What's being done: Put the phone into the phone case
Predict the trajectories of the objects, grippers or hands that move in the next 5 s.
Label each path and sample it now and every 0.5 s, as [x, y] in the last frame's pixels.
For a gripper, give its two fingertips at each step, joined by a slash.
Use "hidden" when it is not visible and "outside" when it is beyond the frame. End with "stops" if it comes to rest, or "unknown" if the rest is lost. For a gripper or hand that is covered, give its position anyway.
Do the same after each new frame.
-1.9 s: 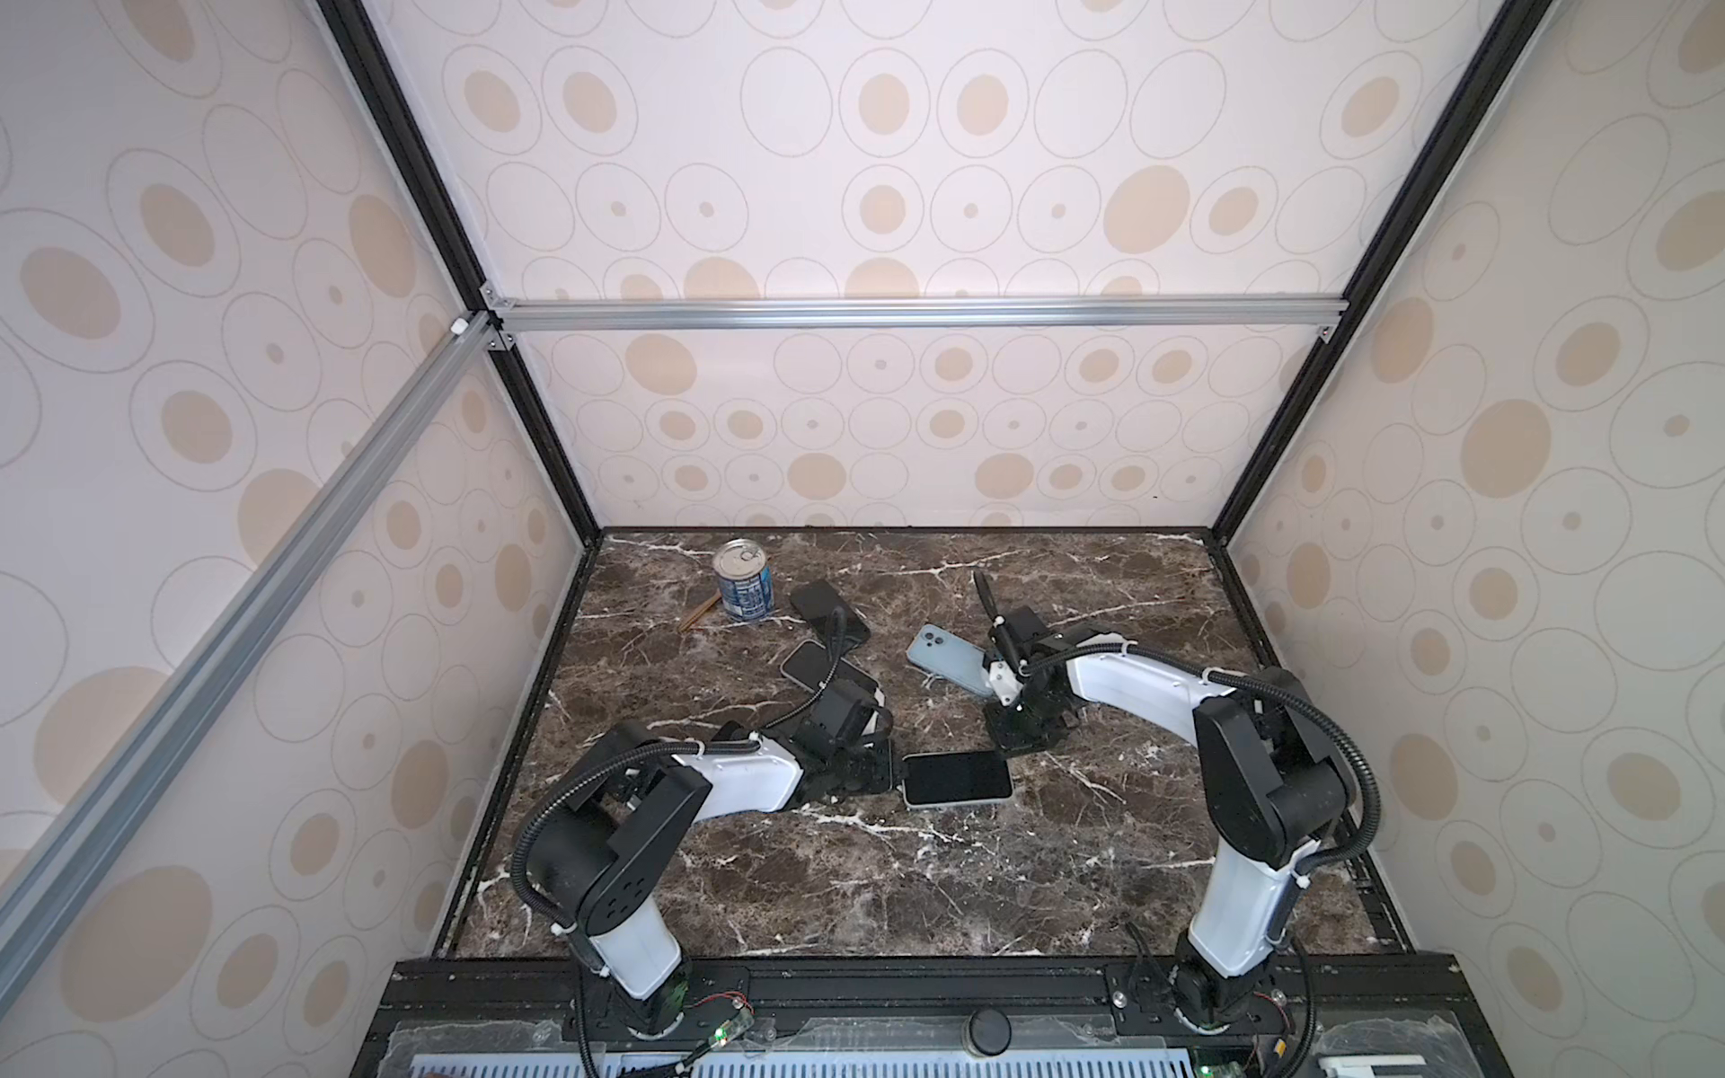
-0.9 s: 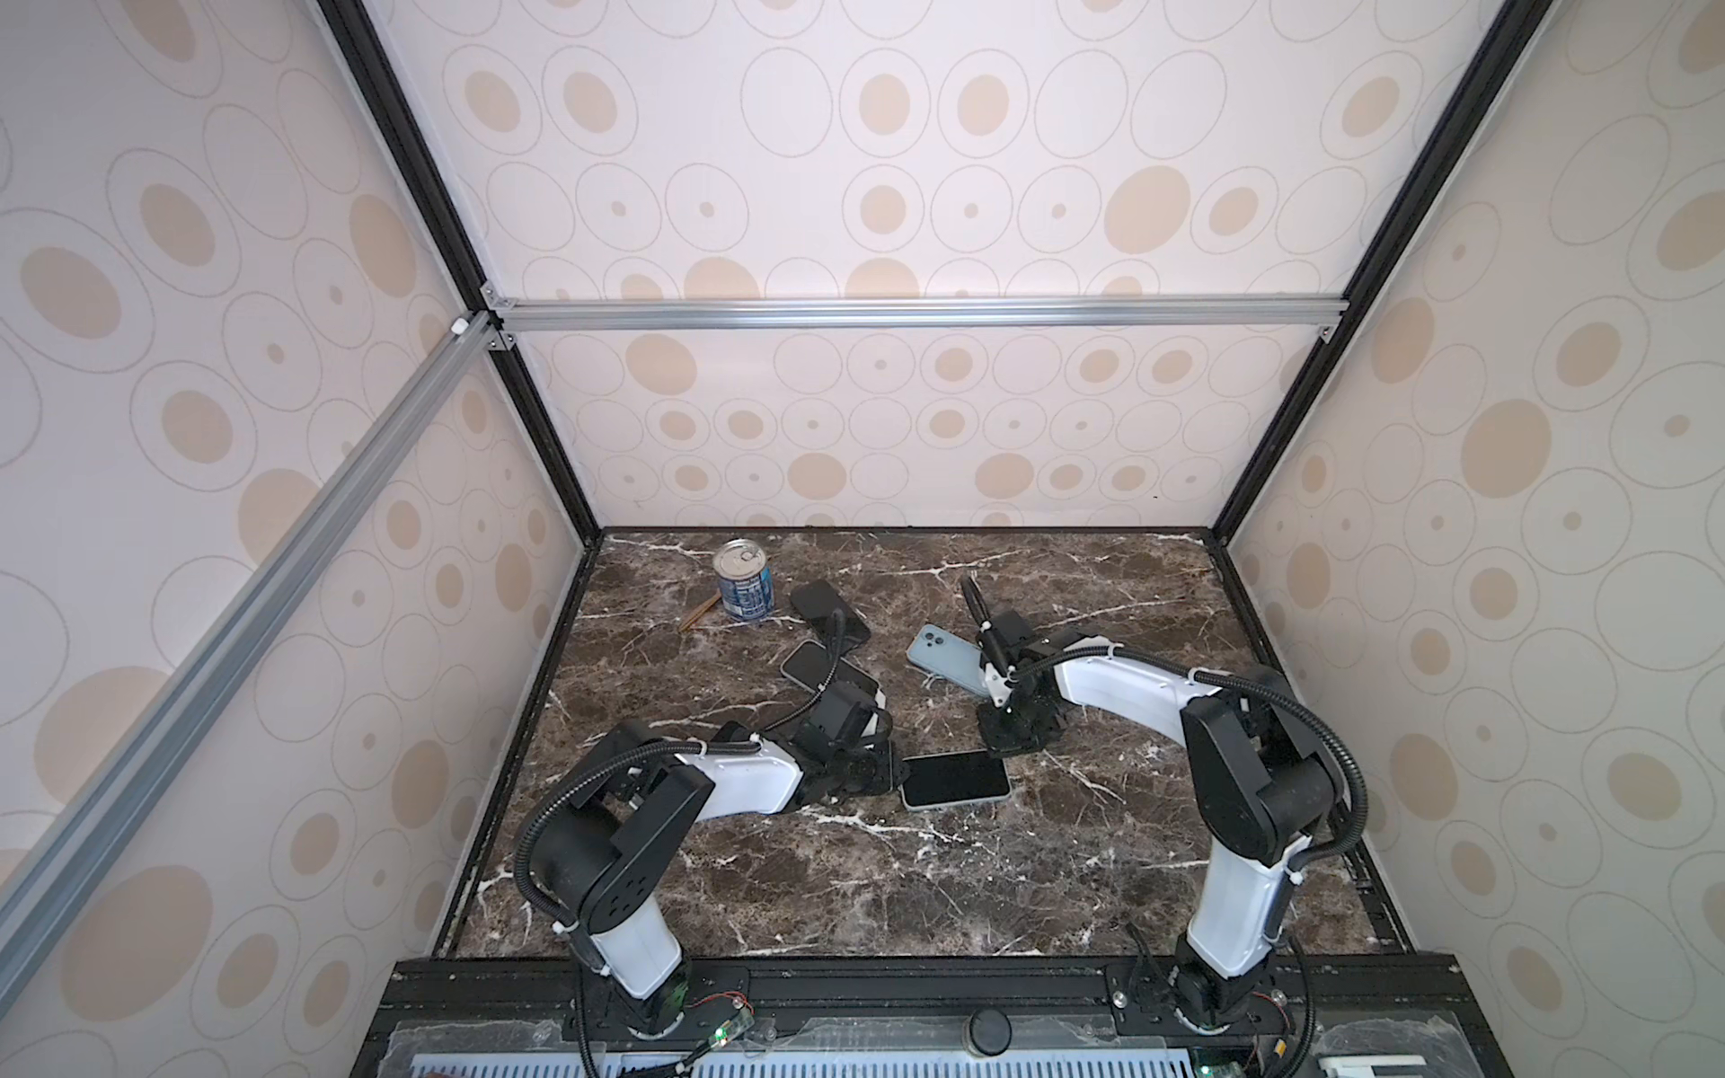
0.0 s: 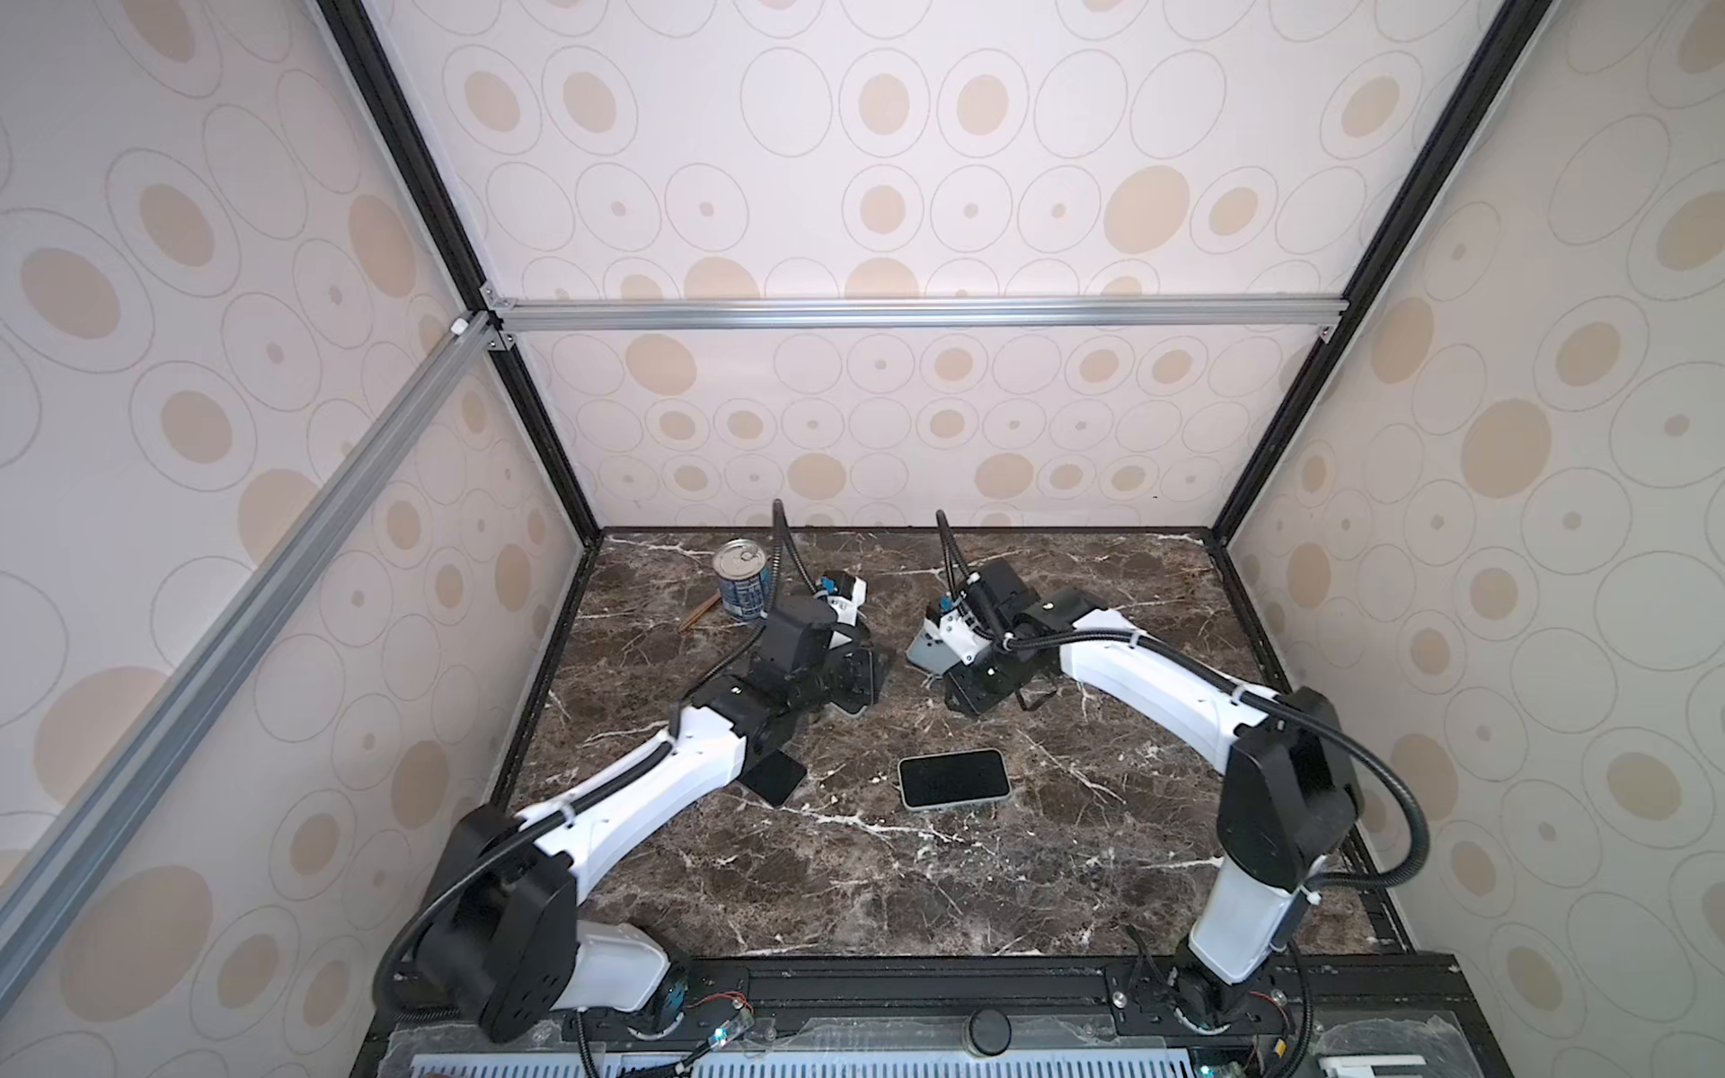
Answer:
black phone in pale case: [954, 779] [954, 779] [954, 779] [954, 779] [954, 779] [956, 777] [969, 764] [1006, 747] [1047, 730] [1075, 706] [1075, 706]
left gripper: [873, 706]/[879, 685] [835, 774]/[842, 753] [816, 823]/[836, 791] [813, 830]/[837, 796] [811, 835]/[838, 800] [811, 835]/[838, 800] [808, 835]/[835, 800] [806, 833]/[833, 798] [805, 832]/[832, 796] [796, 823]/[821, 785] [771, 798]/[788, 759]
right gripper: [949, 698]/[968, 717] [958, 742]/[986, 757] [965, 772]/[997, 784] [963, 790]/[997, 797] [962, 803]/[997, 805] [955, 796]/[989, 798] [965, 782]/[995, 784] [993, 759]/[1022, 768] [1025, 735]/[1051, 747] [1028, 705]/[1053, 722] [923, 728]/[953, 749]

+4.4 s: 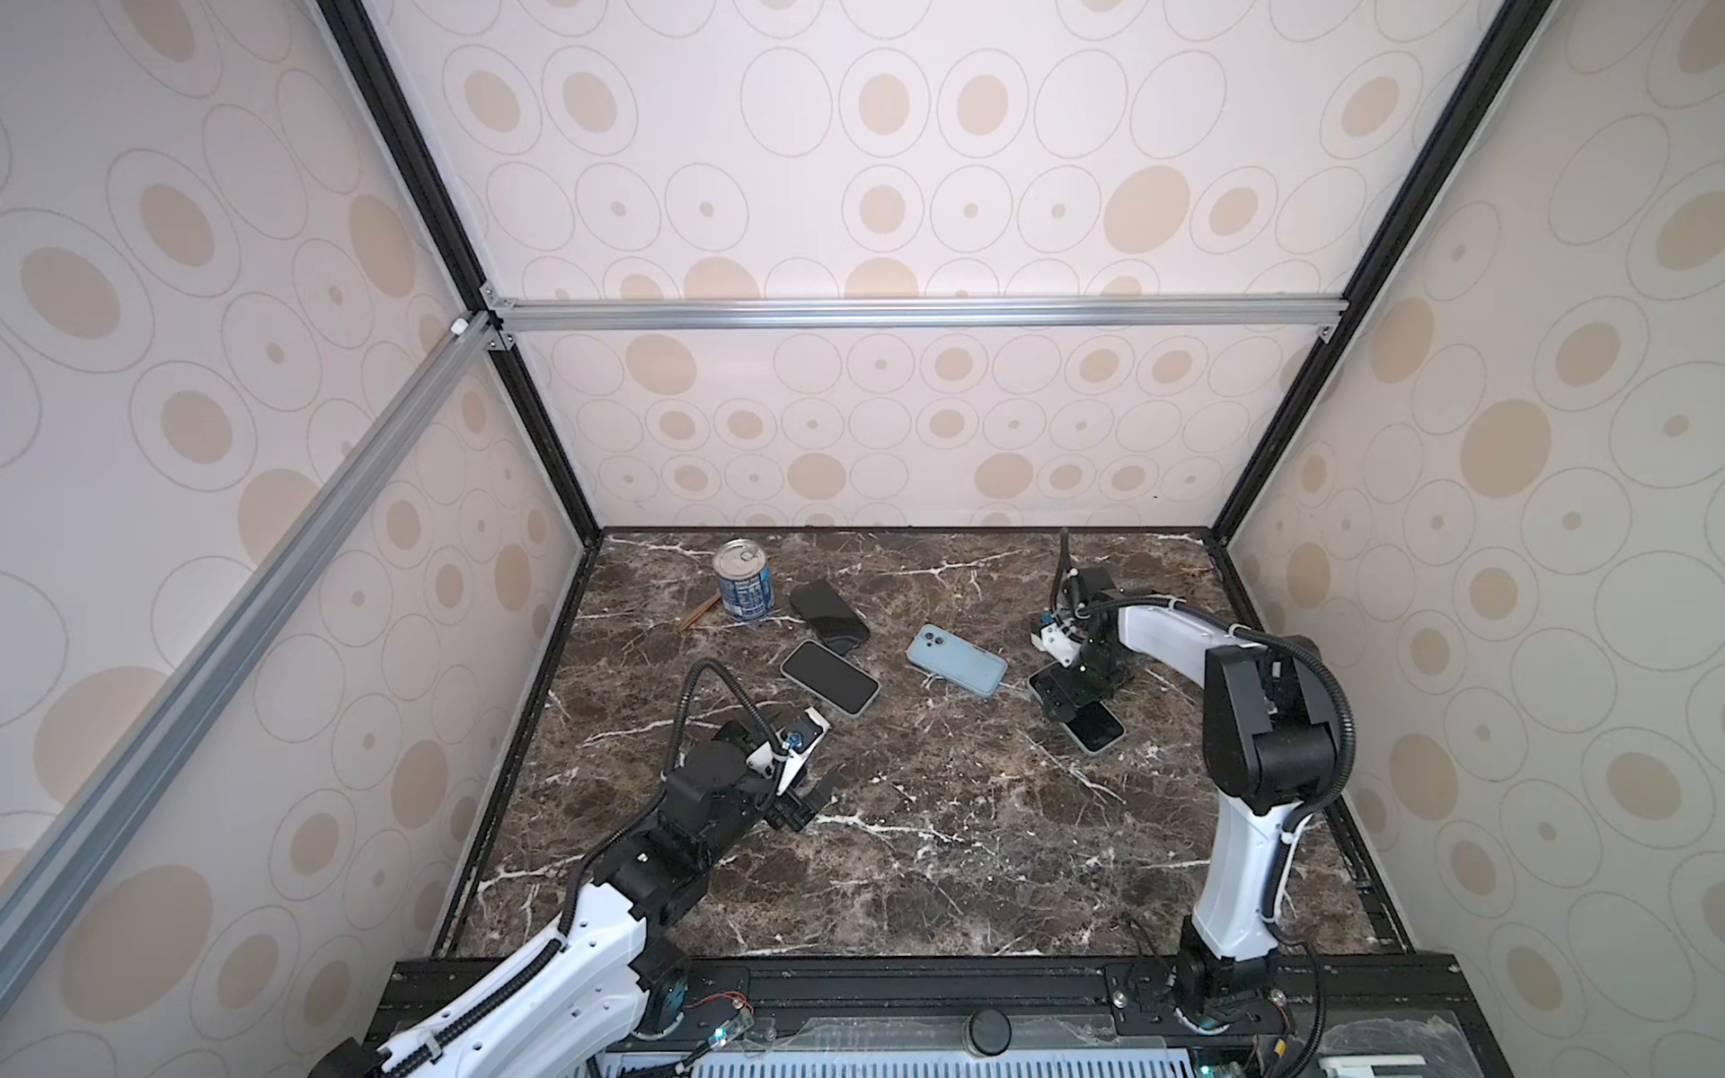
black phone with purple edge: [757, 763] [757, 763] [757, 763] [757, 763] [757, 763] [771, 770] [860, 784] [883, 760] [888, 739] [875, 728] [853, 689]
left gripper: [801, 827]/[827, 790] [776, 803]/[794, 764] [752, 779]/[761, 739] [728, 755]/[728, 714] [728, 755]/[728, 714] [733, 753]/[733, 711] [776, 736]/[773, 690] [818, 737]/[818, 695] [844, 744]/[844, 705] [843, 748]/[845, 713] [822, 718]/[827, 683]
right gripper: [1048, 701]/[1073, 717] [944, 723]/[973, 744] [840, 746]/[873, 771] [736, 768]/[773, 798] [733, 777]/[769, 799] [750, 783]/[784, 802] [841, 792]/[876, 817] [873, 778]/[906, 806] [889, 768]/[922, 796] [886, 770]/[915, 797] [889, 726]/[919, 760]

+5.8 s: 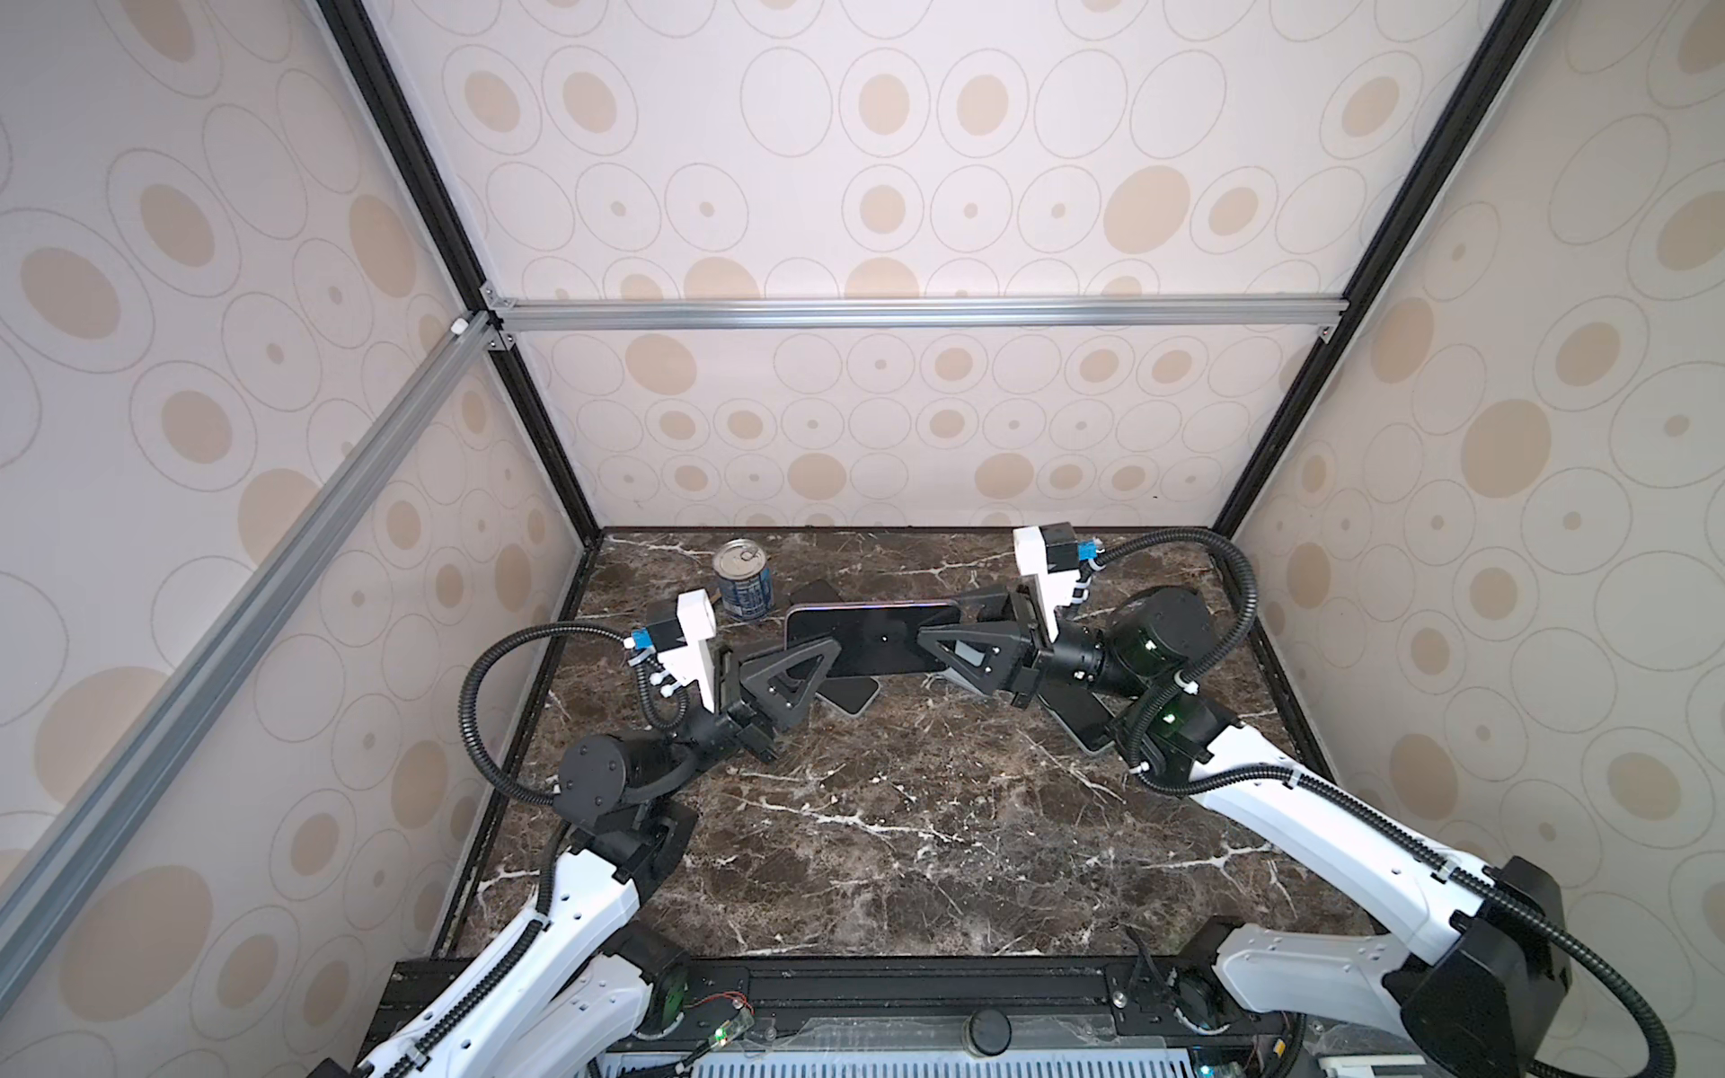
black phone with purple edge: [873, 639] [879, 641] [951, 599] [1029, 597] [1064, 613] [1061, 623] [1034, 637] [995, 658] [964, 678] [961, 697] [957, 717]
light blue phone case: [957, 660] [957, 660] [957, 660] [957, 660] [957, 660] [960, 664] [962, 679] [960, 702] [960, 721] [960, 728] [960, 736]
left gripper: [822, 674]/[838, 641] [827, 671]/[844, 641] [848, 604]/[828, 572] [895, 574]/[886, 553] [929, 624]/[940, 600] [928, 667]/[942, 644] [920, 691]/[931, 668] [916, 716]/[923, 694] [913, 737]/[916, 716] [911, 745]/[912, 723] [908, 752]/[908, 730]
right gripper: [919, 633]/[938, 663] [924, 631]/[943, 658] [985, 599]/[1002, 624] [1050, 597]/[1061, 625] [1074, 612]/[1085, 641] [1069, 619]/[1081, 648] [1045, 625]/[1058, 654] [1013, 634]/[1024, 660] [987, 645]/[998, 669] [989, 665]/[1002, 688] [992, 685]/[1005, 706]

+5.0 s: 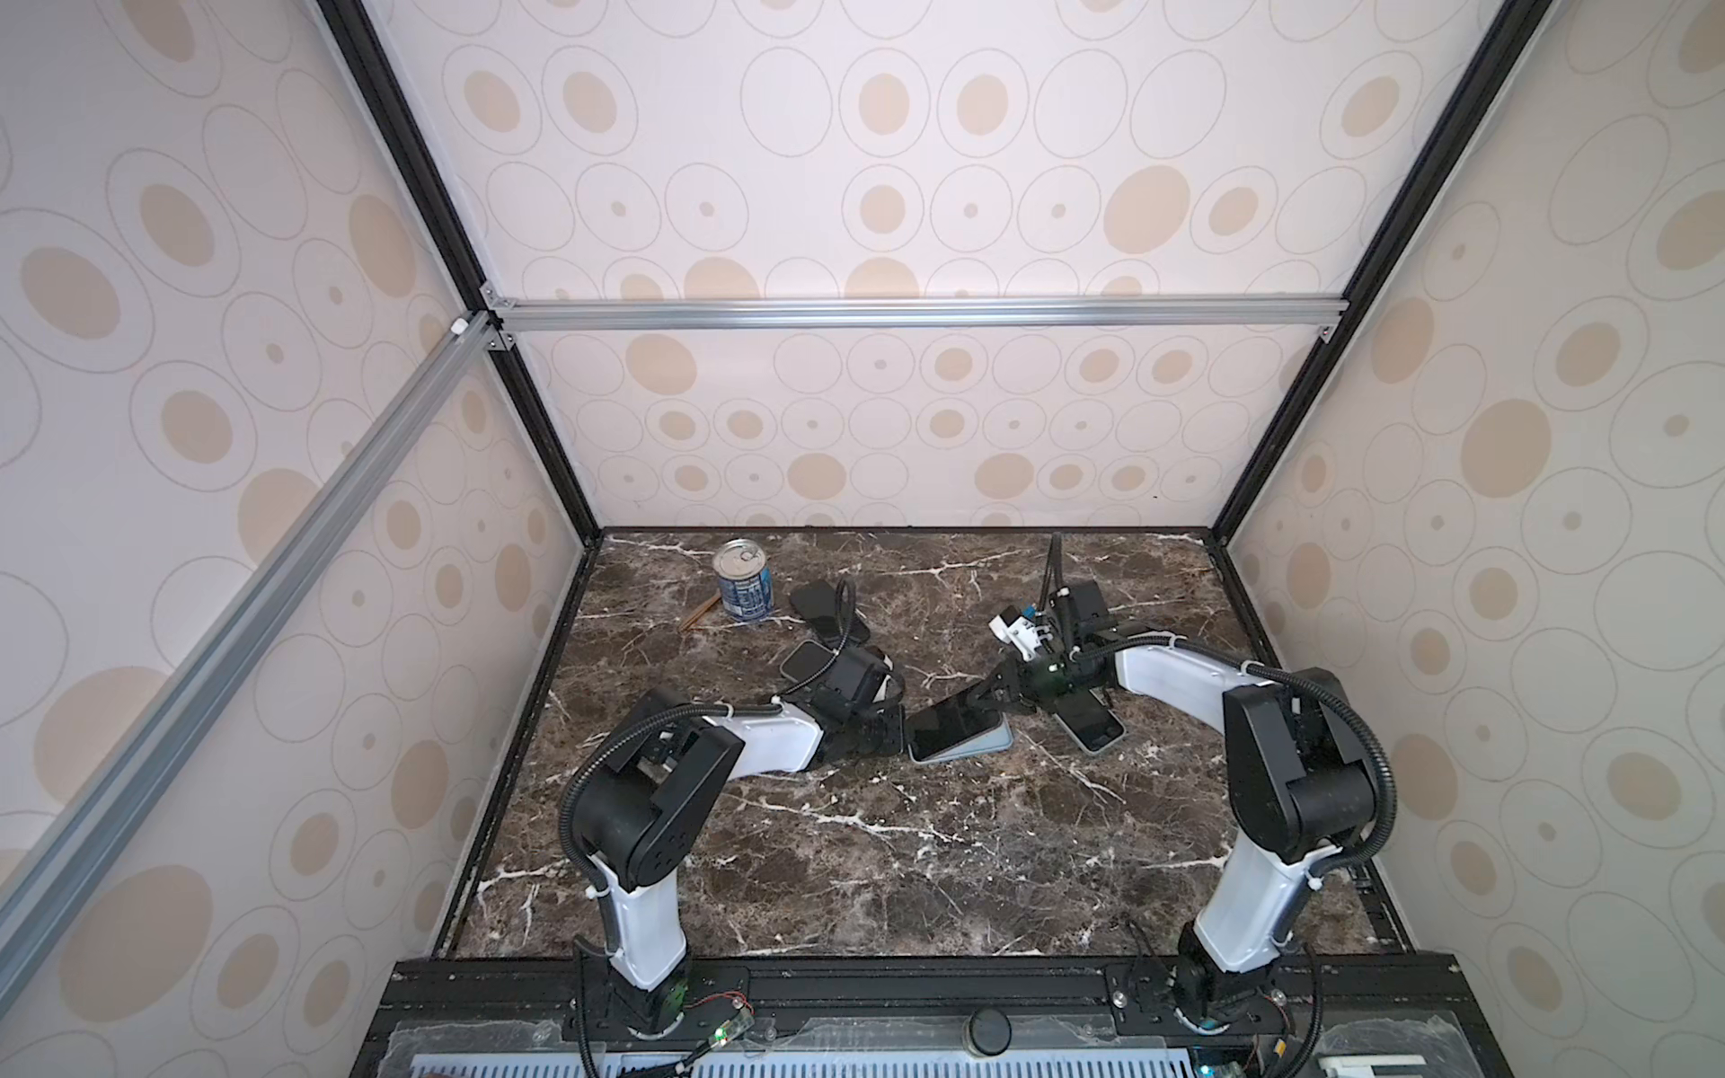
black phone with purple edge: [957, 717] [954, 722] [952, 733] [952, 733] [949, 732] [939, 729] [929, 726] stops
light blue phone case: [960, 736] [954, 738] [952, 736] [952, 736] [949, 735] [939, 732] [929, 729] stops
left gripper: [908, 752]/[908, 730] [903, 752]/[903, 733] [903, 752]/[903, 733] [903, 753]/[903, 733] [901, 755]/[901, 733] [892, 755]/[892, 732] [882, 755]/[882, 731] [879, 753]/[879, 729] [879, 752]/[879, 728] [878, 752]/[878, 728] [866, 740]/[866, 714]
right gripper: [992, 685]/[1005, 706] [987, 693]/[1000, 714] [981, 706]/[995, 722] [995, 709]/[1004, 727] [1002, 712]/[1008, 731] [988, 716]/[995, 737] [973, 721]/[981, 742] [962, 711]/[973, 728] [954, 695]/[970, 706] stops

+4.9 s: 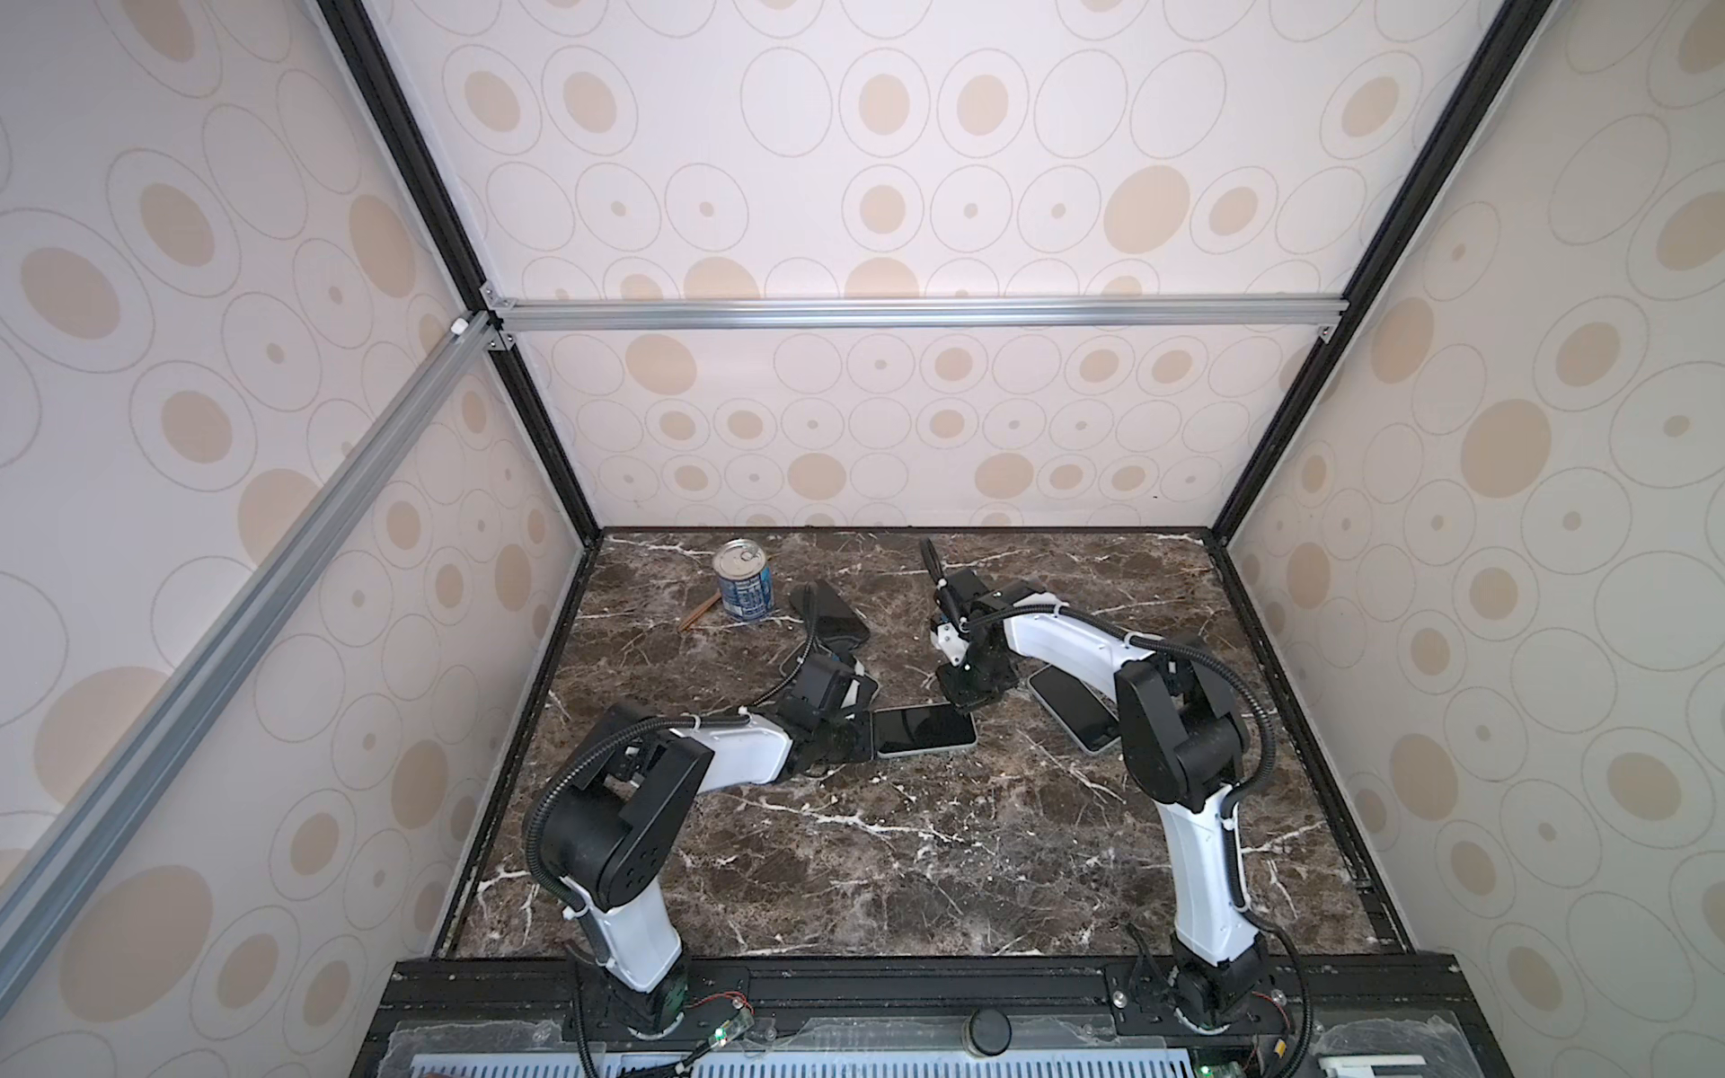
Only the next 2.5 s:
left gripper: [876, 752]/[876, 728] [826, 694]/[824, 660] [755, 703]/[741, 669] [720, 724]/[700, 696] [724, 723]/[713, 693] [728, 722]/[722, 690]
right gripper: [949, 701]/[965, 711] [930, 647]/[957, 667] [1020, 647]/[1044, 681] [1091, 679]/[1096, 720] [1090, 688]/[1091, 726] [1089, 695]/[1086, 730]

